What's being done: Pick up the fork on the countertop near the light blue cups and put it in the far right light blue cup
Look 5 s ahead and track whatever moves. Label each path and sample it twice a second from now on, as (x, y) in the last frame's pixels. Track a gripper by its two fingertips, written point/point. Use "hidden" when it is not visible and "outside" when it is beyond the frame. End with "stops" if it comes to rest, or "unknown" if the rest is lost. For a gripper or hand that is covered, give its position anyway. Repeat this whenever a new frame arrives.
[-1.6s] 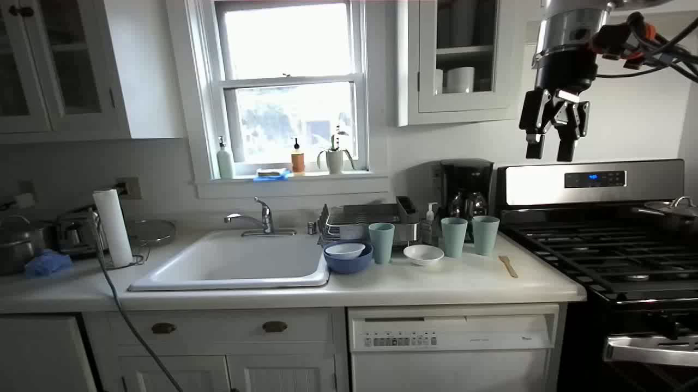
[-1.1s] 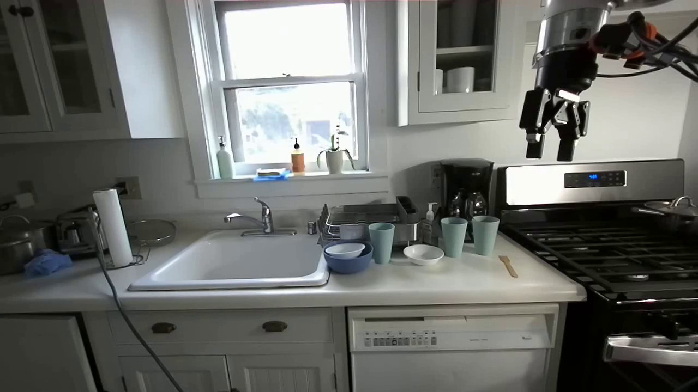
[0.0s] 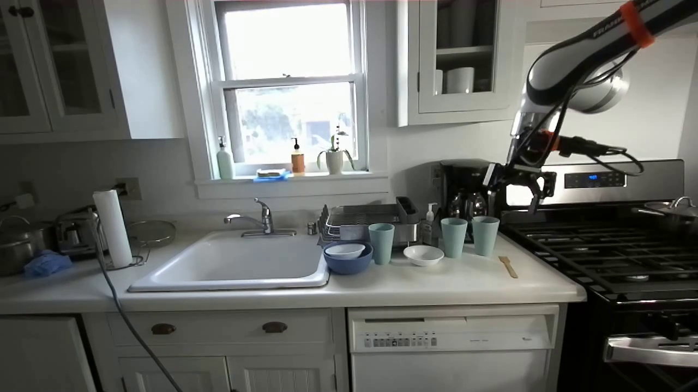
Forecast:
gripper: (531, 211)/(495, 206) (528, 237)/(491, 232) (527, 251)/(492, 246) (531, 260)/(498, 256) (531, 263)/(501, 259) (529, 262)/(499, 258) (524, 267)/(500, 264) (520, 269)/(500, 266) (517, 269)/(505, 268) (514, 269)/(509, 268) (509, 268)/(509, 268)

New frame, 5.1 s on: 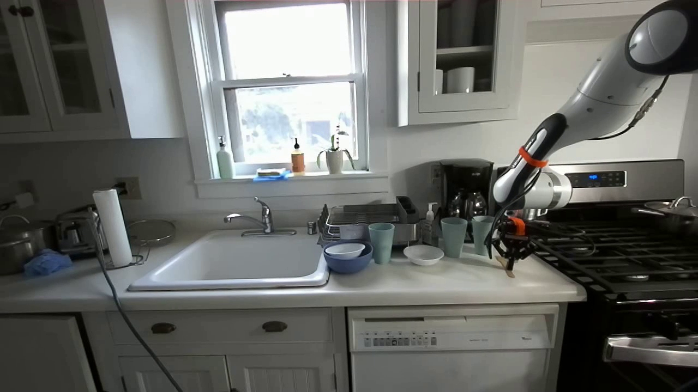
wooden fork: (505, 266) (506, 268) (508, 271) (513, 278) (516, 283) stops
gripper: (509, 268)/(509, 268) (512, 270)/(512, 270) (511, 273)/(511, 273) (520, 282)/(520, 282) (522, 286)/(522, 286) (521, 283)/(521, 283) (524, 281)/(515, 278) (543, 281)/(515, 264) (551, 284)/(517, 260) (546, 296)/(515, 270) (541, 307)/(514, 280)

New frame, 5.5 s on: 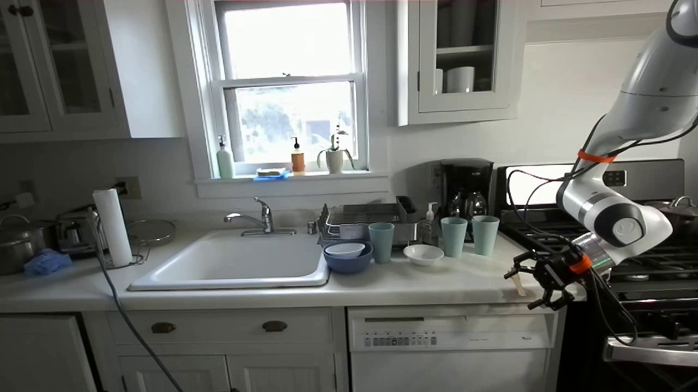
wooden fork: (517, 283) (517, 283) (517, 282) (518, 279) (520, 258) (518, 226) (503, 191) (490, 189) (489, 200) (492, 206) (490, 216)
gripper: (528, 308)/(506, 281) (517, 306)/(503, 285) (517, 302)/(513, 295) (518, 295)/(517, 293) (518, 269)/(517, 268) (521, 238)/(521, 237) (511, 184)/(511, 183) (491, 180)/(491, 179) (493, 192)/(492, 191) (493, 197)/(492, 196) (489, 205)/(489, 204)

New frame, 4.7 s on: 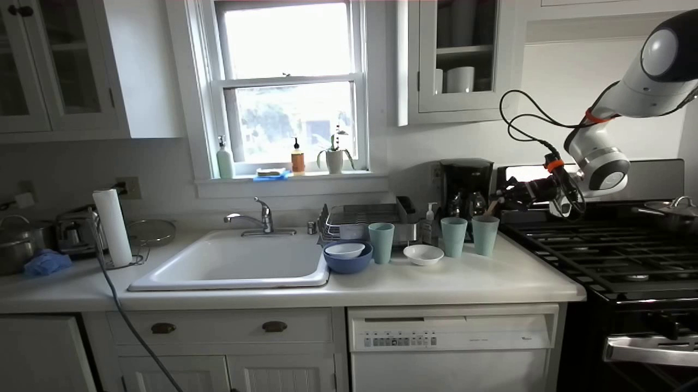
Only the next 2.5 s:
gripper: (490, 201)/(490, 200) (489, 208)/(488, 205) (493, 212)/(487, 198) (508, 211)/(494, 189) (529, 210)/(508, 185) (537, 179)/(513, 155)

